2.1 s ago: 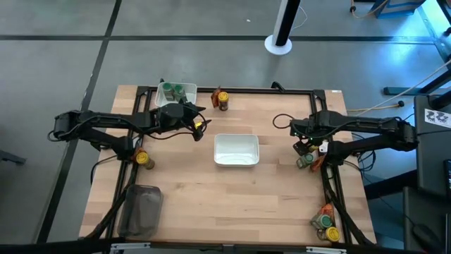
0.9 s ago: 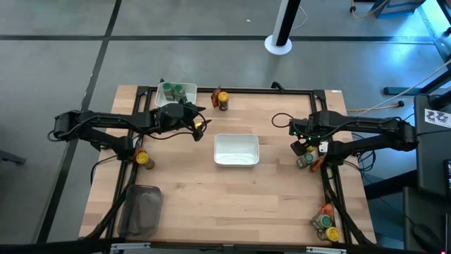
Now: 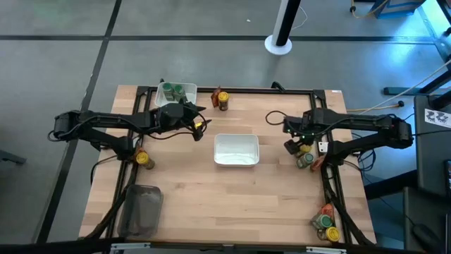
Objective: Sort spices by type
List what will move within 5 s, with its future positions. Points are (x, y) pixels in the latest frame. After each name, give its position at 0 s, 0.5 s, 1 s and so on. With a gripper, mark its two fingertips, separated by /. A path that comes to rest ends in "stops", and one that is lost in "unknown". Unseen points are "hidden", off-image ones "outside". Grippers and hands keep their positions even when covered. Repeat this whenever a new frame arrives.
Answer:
yellow-lidded spice jar: (302, 151) (302, 151) (302, 151) (302, 151) (294, 144) (278, 136) (257, 135) (244, 137) (245, 137) (248, 141) (250, 144)
robot's left gripper: (206, 109)/(211, 120) (206, 109)/(211, 120) (206, 109)/(211, 120) (206, 109)/(211, 120) (206, 109)/(211, 120) (207, 109)/(212, 119) (222, 123)/(222, 129) (230, 134)/(230, 135) (237, 139)/(237, 139) (234, 141)/(234, 142) (225, 140)/(225, 140)
robot's right gripper: (294, 149)/(307, 141) (292, 147)/(306, 140) (293, 152)/(307, 145) (296, 153)/(306, 147) (293, 148)/(301, 143) (277, 135)/(284, 128) (256, 141)/(260, 132) (246, 141)/(249, 132) (244, 140)/(247, 131) (246, 143)/(249, 133) (248, 144)/(251, 135)

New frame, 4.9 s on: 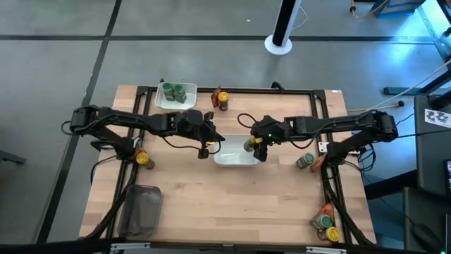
robot's right gripper: (249, 145)/(252, 135) (245, 148)/(248, 139) (245, 147)/(249, 135) (248, 146)/(252, 131) (257, 150)/(260, 134) (277, 153)/(281, 137) (300, 160)/(305, 145) (308, 165)/(313, 150) (305, 165)/(309, 150) (306, 167)/(308, 152) (306, 167)/(307, 153)

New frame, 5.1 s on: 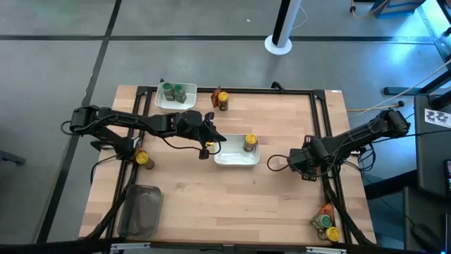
green-lidded spice jar: hidden hidden hidden hidden (264, 148) (247, 170) (246, 176) stops
robot's left gripper: (226, 140)/(226, 140) (226, 140)/(226, 140) (226, 140)/(226, 140) (226, 140)/(226, 140) (226, 141)/(226, 141) (225, 147)/(225, 147) (224, 147)/(224, 148) (224, 147)/(224, 148) (224, 148)/(224, 148) (233, 153)/(233, 153) (245, 146)/(244, 153)
robot's right gripper: (306, 167)/(307, 154) (303, 166)/(304, 157) (297, 165)/(298, 156) (282, 152)/(286, 142) (262, 150)/(264, 140) (250, 176)/(249, 166) (249, 180)/(248, 171) (247, 181)/(246, 169) (254, 178)/(254, 164) (275, 161)/(275, 148) (277, 151)/(278, 138)

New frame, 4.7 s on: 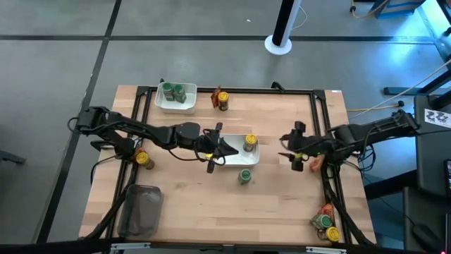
green-lidded spice jar: (245, 176) (245, 176) (245, 176) (245, 176) (245, 176) (245, 176) (245, 176) (243, 173) (239, 165) hidden hidden
robot's left gripper: (239, 152)/(238, 153) (250, 146)/(249, 159) (253, 158)/(251, 174) (250, 166)/(248, 181) (249, 167)/(248, 181) (250, 169)/(249, 182) (250, 171)/(249, 180) (249, 169)/(249, 178) (243, 155)/(244, 165) (229, 133)/(232, 142) (210, 102)/(215, 110)
robot's right gripper: (279, 153)/(280, 140) (275, 150)/(276, 137) (271, 146)/(273, 132) stops

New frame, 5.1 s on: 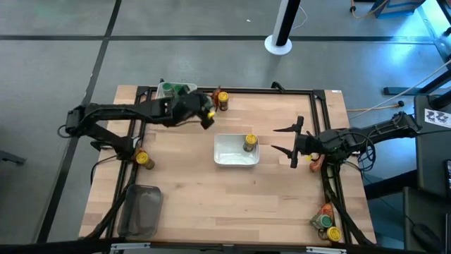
robot's left gripper: (207, 97)/(212, 104) (193, 84)/(199, 89) (190, 82)/(197, 86) (186, 84)/(193, 87) (188, 85)/(195, 89) (188, 88)/(195, 91) (187, 88)/(196, 92) (193, 80)/(202, 87) (210, 83)/(218, 92) (223, 88)/(230, 98) (225, 88)/(232, 97)

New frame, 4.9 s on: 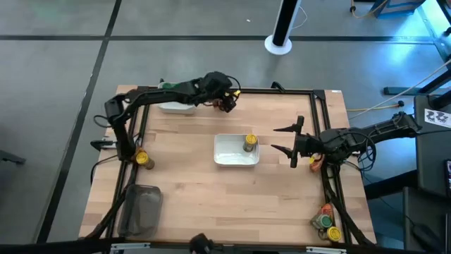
robot's left gripper: (226, 87)/(233, 96) (224, 89)/(231, 97) (223, 92)/(230, 100) (222, 92)/(229, 101) (225, 87)/(233, 95) (224, 88)/(232, 98) (223, 89)/(233, 101) (219, 91)/(230, 102) (219, 96)/(230, 106) (221, 97)/(228, 104) (223, 99)/(228, 105)

